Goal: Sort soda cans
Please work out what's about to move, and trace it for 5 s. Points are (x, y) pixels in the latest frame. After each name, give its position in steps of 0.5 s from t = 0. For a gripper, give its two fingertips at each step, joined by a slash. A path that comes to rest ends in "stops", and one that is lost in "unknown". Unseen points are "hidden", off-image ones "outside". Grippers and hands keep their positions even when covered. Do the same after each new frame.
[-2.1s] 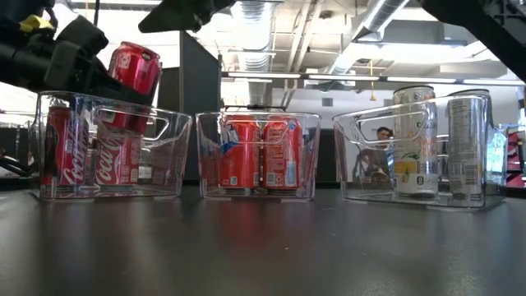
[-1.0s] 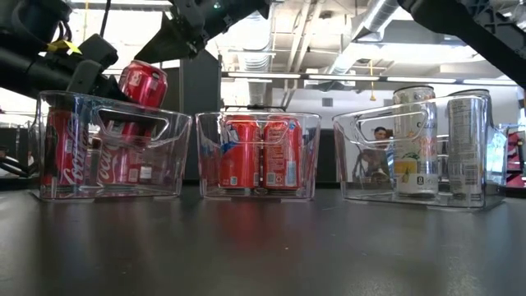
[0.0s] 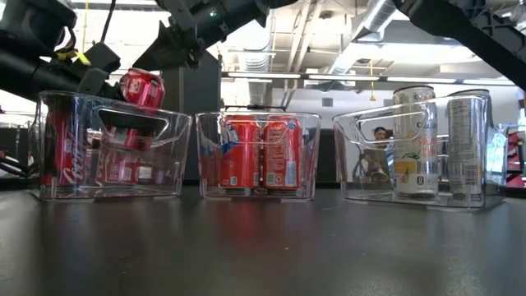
red Coca-Cola can: (134, 111) (133, 116) (132, 121) (131, 124) (128, 137) (124, 150) (119, 151) (115, 151) stops
left gripper: (159, 128)/(150, 122) (158, 132)/(150, 125) (157, 136)/(149, 129) (156, 137)/(149, 130) (159, 133)/(150, 128) (161, 129)/(152, 126) (159, 127)/(149, 124) (155, 114)/(146, 115) (155, 98)/(149, 105) (159, 79)/(151, 89) (161, 57)/(147, 62)
right gripper: (132, 65)/(136, 67) (134, 71)/(138, 74) (135, 78)/(139, 80) (136, 82)/(141, 85) (137, 95)/(141, 97) (136, 107)/(140, 109) (132, 105)/(136, 107) (131, 98)/(135, 101) (129, 84)/(133, 86) (129, 59)/(133, 63) outside

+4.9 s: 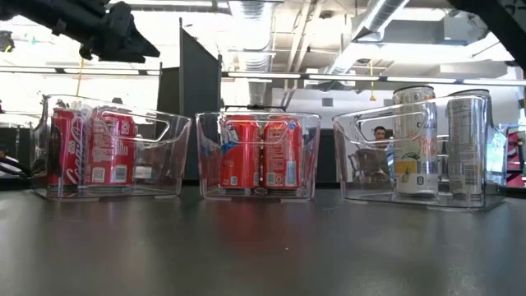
left gripper: (160, 54)/(145, 61) (162, 67)/(151, 69) (153, 73)/(166, 74) (134, 87)/(156, 90) (130, 104)/(153, 108) (125, 108)/(149, 113) (120, 114)/(144, 122) (118, 119)/(143, 126) stops
right gripper: outside outside (284, 6)/(288, 8) (286, 12)/(290, 15) (292, 19)/(295, 22) (293, 28)/(297, 31) (298, 33)/(301, 36) stops

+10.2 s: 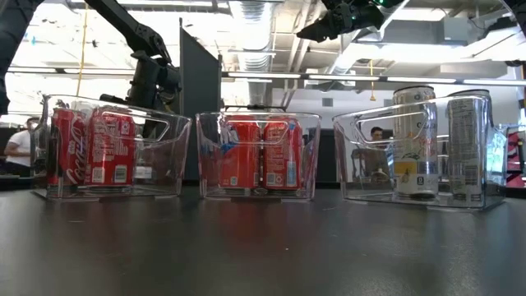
white Celsius can: (133, 153) (133, 153) (133, 153) (133, 153) (133, 153) (137, 140) (163, 117) (197, 89) (233, 47) (269, 32) (323, 27)
left gripper: (117, 133)/(143, 141) (117, 133)/(143, 140) (118, 133)/(143, 140) (118, 133)/(143, 140) (120, 132)/(143, 139) (124, 112)/(148, 119) (157, 93)/(165, 95) (199, 73)/(186, 69) (231, 29)/(213, 24) (262, 10)/(245, 6) (312, 7)/(297, 0)

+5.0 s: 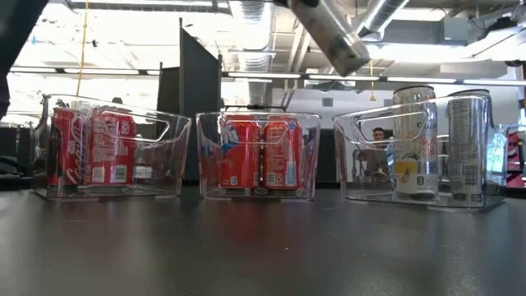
white Celsius can: (326, 27) (344, 40) (349, 47) (353, 71) (357, 110) (357, 118) (359, 124) (362, 130) (365, 136) stops
left gripper: (316, 7)/(301, 0) (331, 13)/(321, 1) (334, 21)/(329, 3) (337, 47)/(339, 22) (338, 88)/(350, 61) (335, 100)/(358, 73) (336, 106)/(364, 80) (337, 113)/(369, 87) (339, 118)/(374, 92) stops

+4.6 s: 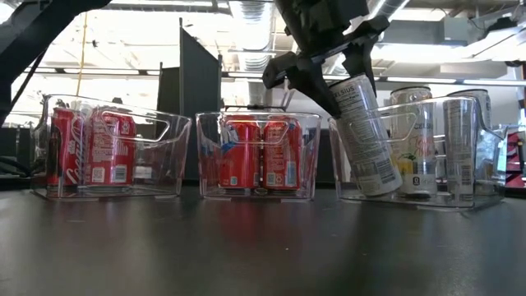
left gripper: (339, 118)/(374, 92) (339, 118)/(374, 92) (339, 118)/(373, 93) (339, 118)/(373, 93) (339, 118)/(372, 94) (338, 118)/(371, 93) (336, 117)/(369, 93) (337, 115)/(370, 90) (337, 113)/(371, 87) (338, 111)/(372, 83) (338, 98)/(370, 76)
right gripper: outside outside outside outside (367, 100)/(370, 104) (359, 103)/(363, 107) (352, 106)/(356, 110) stops

